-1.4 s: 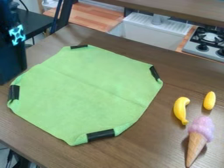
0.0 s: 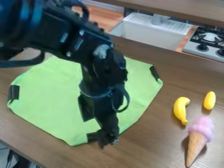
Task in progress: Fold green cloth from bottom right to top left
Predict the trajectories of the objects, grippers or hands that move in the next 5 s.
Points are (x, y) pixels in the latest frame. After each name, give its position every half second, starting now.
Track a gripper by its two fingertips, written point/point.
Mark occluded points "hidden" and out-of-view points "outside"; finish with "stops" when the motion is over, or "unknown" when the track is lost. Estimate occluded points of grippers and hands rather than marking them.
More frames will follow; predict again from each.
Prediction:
green cloth: (84, 92) (84, 92) (84, 92) (83, 94) (84, 89) (86, 83) (88, 78) (90, 73) (90, 69) (91, 64) (88, 66)
black robot gripper: (114, 143)/(86, 121) (115, 147)/(87, 125) (121, 146)/(94, 130) (117, 140)/(96, 133) (113, 117)/(98, 113) (110, 91)/(102, 88) (108, 67)/(101, 65) (108, 52)/(102, 52) (109, 43)/(102, 44) (103, 38)/(97, 40) (99, 47)/(90, 46)

